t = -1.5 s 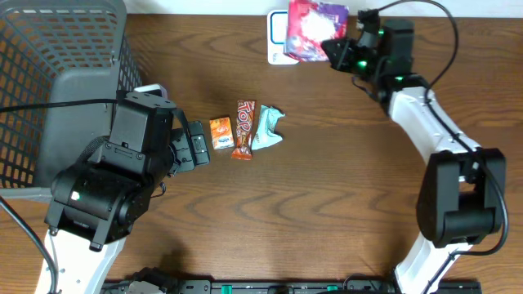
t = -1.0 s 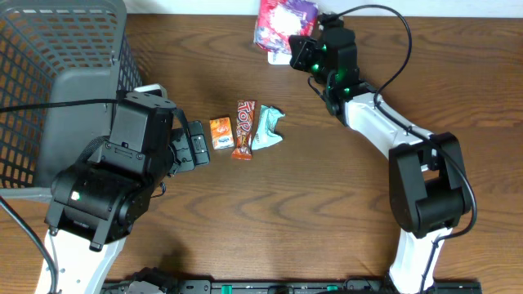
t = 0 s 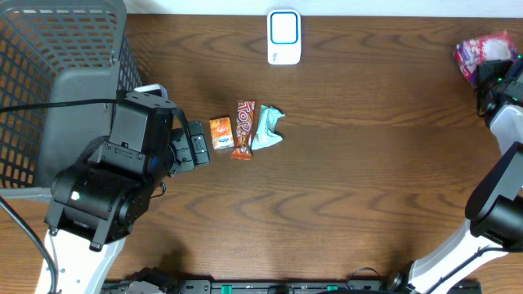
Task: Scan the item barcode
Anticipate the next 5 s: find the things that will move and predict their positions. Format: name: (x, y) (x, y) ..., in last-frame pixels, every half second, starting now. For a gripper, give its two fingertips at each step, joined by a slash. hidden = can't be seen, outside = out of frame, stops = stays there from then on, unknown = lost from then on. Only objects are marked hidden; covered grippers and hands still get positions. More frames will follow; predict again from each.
pink and purple packet: (487, 59) (485, 67) (484, 75) (482, 82) stops
small teal packet: (267, 127) (267, 127) (267, 127) (267, 127) (267, 127) (281, 122) (303, 114) (316, 123) (328, 132) (325, 135) (321, 138)
right gripper: (477, 69)/(483, 65) (407, 85)/(413, 77) (337, 102)/(342, 90) (267, 118)/(272, 103) (260, 126)/(265, 111) (273, 124)/(276, 113) (298, 117)/(299, 110) (288, 132)/(280, 115) (278, 147)/(261, 119) (298, 139)/(289, 122) (318, 131)/(316, 124)

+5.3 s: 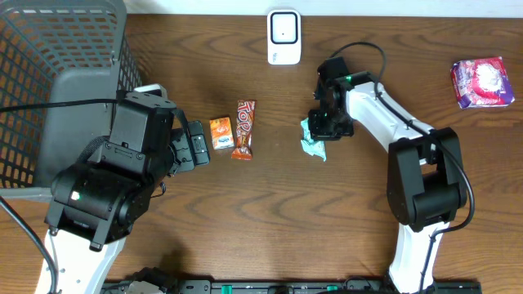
small teal packet: (315, 139) (306, 97) (296, 18) (351, 11) (413, 60) (441, 90) stops
red Top chocolate bar: (244, 130) (244, 130) (244, 130) (244, 130) (244, 130) (244, 130) (244, 130) (244, 130) (244, 130) (240, 123) (265, 41)
right gripper: (313, 132)/(311, 126) (306, 95)/(306, 88) (293, 31)/(294, 24) (345, 26)/(347, 20) (404, 64)/(405, 57) (416, 83)/(418, 69) (341, 89)/(345, 68) (250, 121)/(254, 100) (240, 128)/(243, 110) (241, 122)/(244, 114) (266, 47)/(268, 41)

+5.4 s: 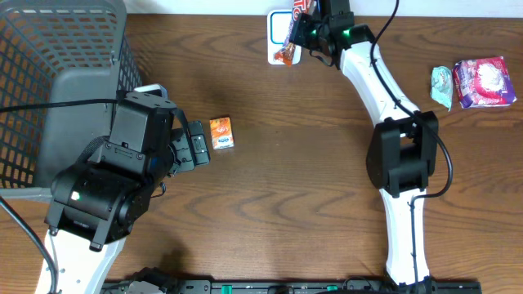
red Top chocolate bar: (294, 29) (310, 35) (367, 54) (447, 88) (460, 106) hidden hidden (458, 109) stops
small orange packet: (221, 133) (221, 133) (221, 133) (221, 133) (221, 133) (221, 133) (221, 133) (221, 133) (218, 137) (231, 129) (245, 121)
right gripper: (292, 38)/(294, 32) (310, 41)/(313, 35) (367, 57)/(371, 52) (447, 87)/(449, 81) (443, 85)/(447, 73) (362, 63)/(371, 44) (284, 87)/(292, 68) (230, 121)/(232, 101) (218, 137)/(219, 122) (232, 130)/(232, 121) (250, 107)/(248, 103)

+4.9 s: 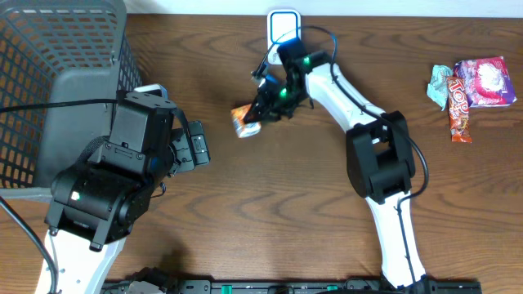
small orange packet: (245, 121) hidden hidden (422, 37) (449, 70) (454, 88) stops
right gripper: (248, 122)/(244, 118) (260, 51)/(261, 47) (305, 12)/(308, 7) (417, 39)/(417, 29) (439, 64)/(440, 47) (444, 72)/(451, 44) (429, 92)/(462, 74) (396, 140)/(453, 147) (391, 150)/(448, 157) (397, 150)/(454, 146) (382, 160)/(437, 149)

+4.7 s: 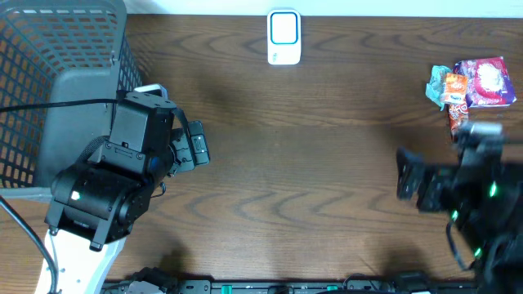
left gripper: (137, 154)/(195, 145) (137, 154)/(195, 145) (137, 154)/(195, 145) (137, 154)/(195, 145) (137, 154)/(195, 145) (137, 154)/(195, 145) (137, 154)/(195, 145) (139, 156)/(197, 153) (142, 160)/(200, 164) (141, 167)/(197, 173) (136, 171)/(187, 171)
right gripper: (400, 149)/(458, 139) (370, 167)/(423, 155) (364, 167)/(416, 153) (364, 167)/(415, 154) (363, 168)/(413, 156) (363, 169)/(412, 158) stops

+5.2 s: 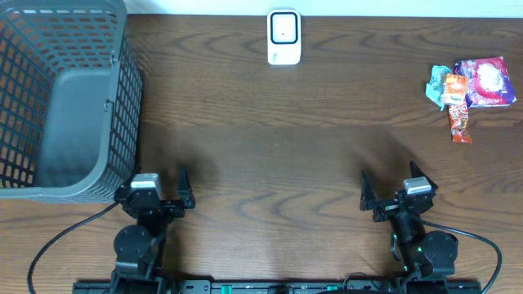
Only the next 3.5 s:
left gripper: (136, 170)/(184, 168) (127, 167)/(174, 163) stops

